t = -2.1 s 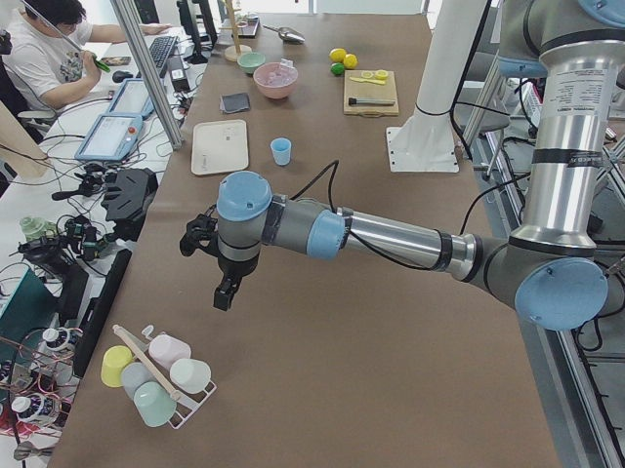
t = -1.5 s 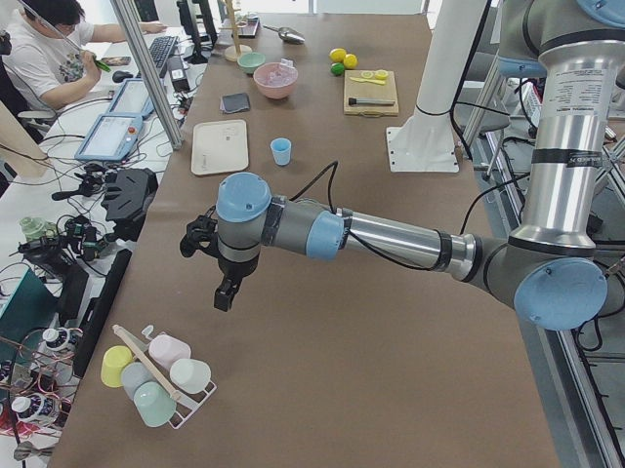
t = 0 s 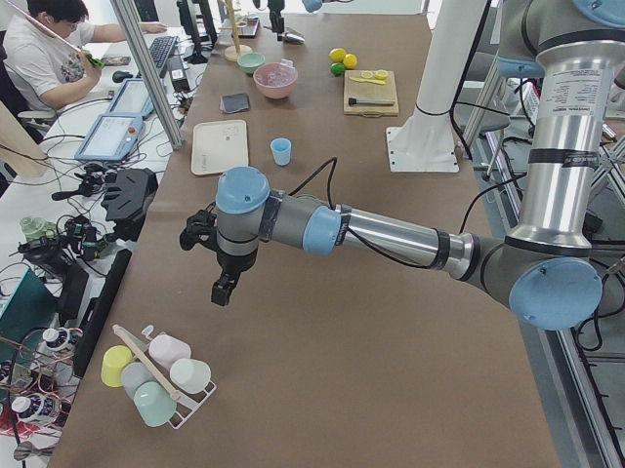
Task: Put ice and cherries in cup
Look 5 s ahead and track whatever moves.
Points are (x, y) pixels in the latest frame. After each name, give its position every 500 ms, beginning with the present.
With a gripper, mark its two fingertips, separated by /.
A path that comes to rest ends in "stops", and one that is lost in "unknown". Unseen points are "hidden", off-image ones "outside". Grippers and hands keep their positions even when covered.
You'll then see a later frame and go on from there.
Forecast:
robot's left gripper: (224, 301)/(242, 271) (225, 302)/(243, 271) (228, 307)/(246, 276) (232, 306)/(251, 276) stops
robot's right gripper: (280, 44)/(275, 36) (284, 60)/(274, 52) (285, 61)/(272, 54) (286, 62)/(273, 56) (288, 64)/(275, 58) (289, 65)/(276, 59) (290, 66)/(278, 60) stops

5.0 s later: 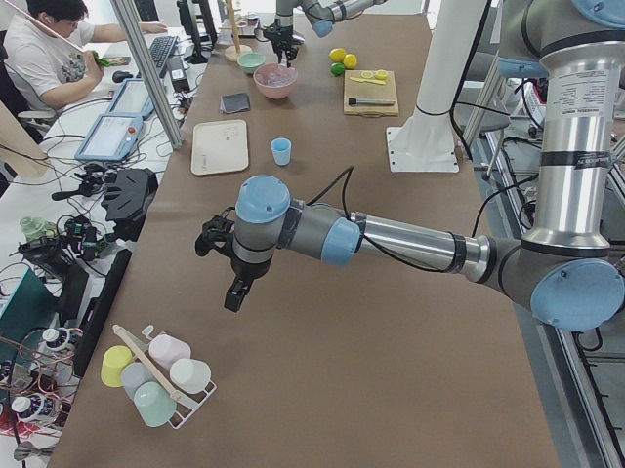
clear ice cube: (284, 63) (283, 85) (282, 107) (281, 122) (281, 131) (281, 139) (281, 143) hidden hidden hidden hidden
robot's right gripper: (288, 68)/(281, 64) (281, 67)/(274, 63) (280, 102)/(274, 97) (285, 138)/(279, 132) (284, 142)/(279, 135) (281, 146)/(276, 139) (280, 147)/(273, 137) (273, 135)/(262, 124) (267, 98)/(253, 89) (271, 72)/(255, 63) (280, 69)/(265, 60)

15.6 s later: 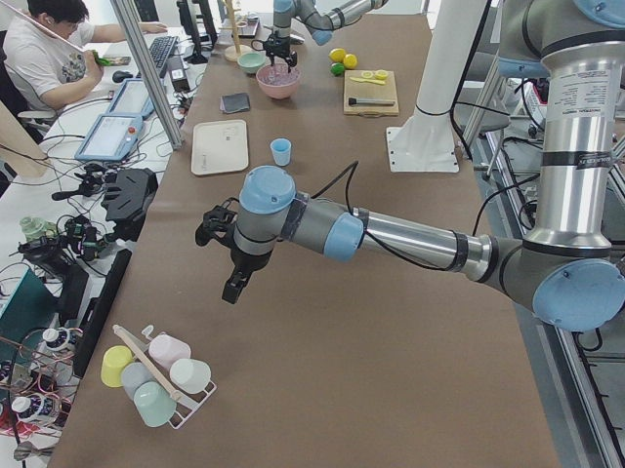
clear ice cube: (281, 70) (280, 69) (279, 67) (278, 65) (276, 62) (276, 57) (278, 79) (279, 105) (280, 130) hidden hidden
robot's right gripper: (289, 74)/(274, 67) (288, 74)/(273, 67) (284, 73)/(275, 68) (282, 72)/(275, 68) (281, 64)/(274, 61) (279, 65)/(273, 60) (281, 92)/(276, 87) (283, 123)/(278, 118) (282, 141)/(277, 135) stops

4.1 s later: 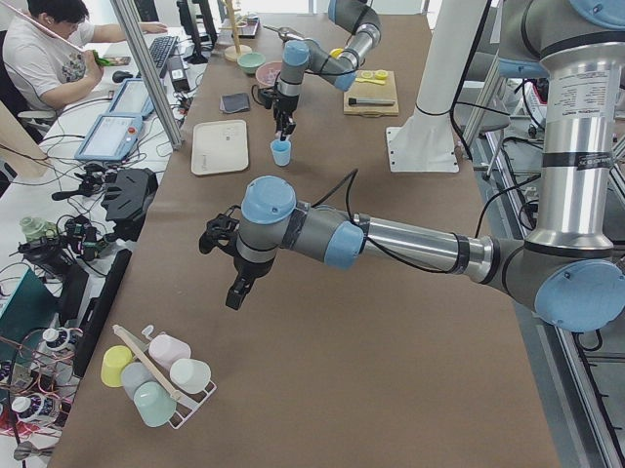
dark cherries: hidden hidden hidden hidden hidden (257, 221) (257, 221) (257, 221) (257, 221) (254, 216) (251, 210)
robot's left gripper: (236, 304)/(254, 274) (237, 305)/(255, 274) (236, 300)/(254, 270) (227, 257)/(244, 231) (238, 213)/(253, 193) (242, 217)/(255, 199) (250, 223)/(261, 205) (256, 223)/(265, 209) (252, 223)/(259, 211) (252, 222)/(255, 216) (252, 216)/(254, 213)
robot's right gripper: (282, 142)/(277, 136) (281, 144)/(277, 137) (281, 145)/(274, 134) (268, 102)/(261, 93) (272, 28)/(265, 23) (294, 8)/(285, 2) (309, 3)/outside stops

